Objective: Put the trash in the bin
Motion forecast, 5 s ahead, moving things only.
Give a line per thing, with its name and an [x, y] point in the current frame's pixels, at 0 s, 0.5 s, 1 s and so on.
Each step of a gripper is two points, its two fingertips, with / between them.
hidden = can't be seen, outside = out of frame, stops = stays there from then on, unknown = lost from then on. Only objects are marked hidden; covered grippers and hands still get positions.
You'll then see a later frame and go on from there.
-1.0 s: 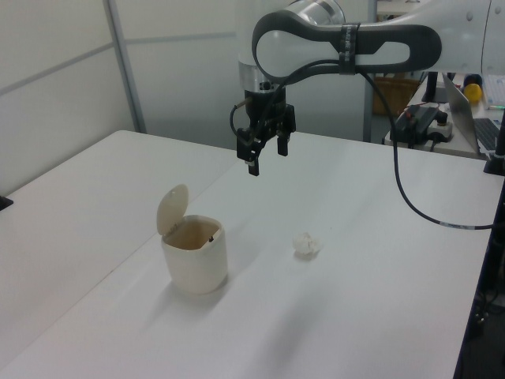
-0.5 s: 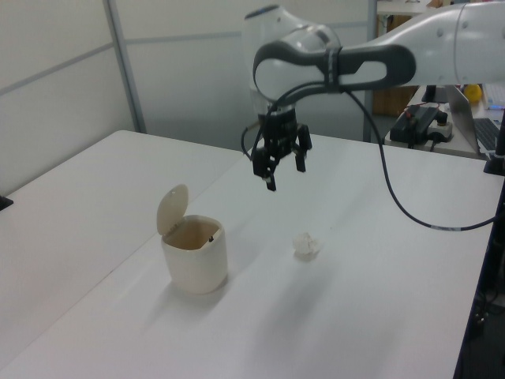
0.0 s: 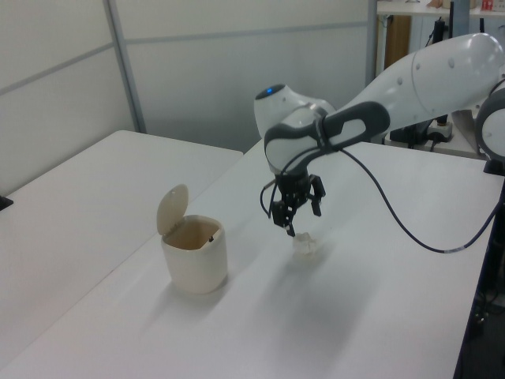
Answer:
crumpled white paper ball: [307, 245] [306, 244] [303, 231] [279, 216] [233, 211] hidden hidden hidden hidden hidden hidden
gripper: [318, 216]/[294, 234] [319, 229]/[298, 247] [315, 237]/[305, 246] [291, 196]/[282, 204] [233, 193]/[225, 202] [207, 206]/[195, 223] [234, 207]/[216, 232] [284, 178]/[260, 202] [305, 152]/[280, 172] stops

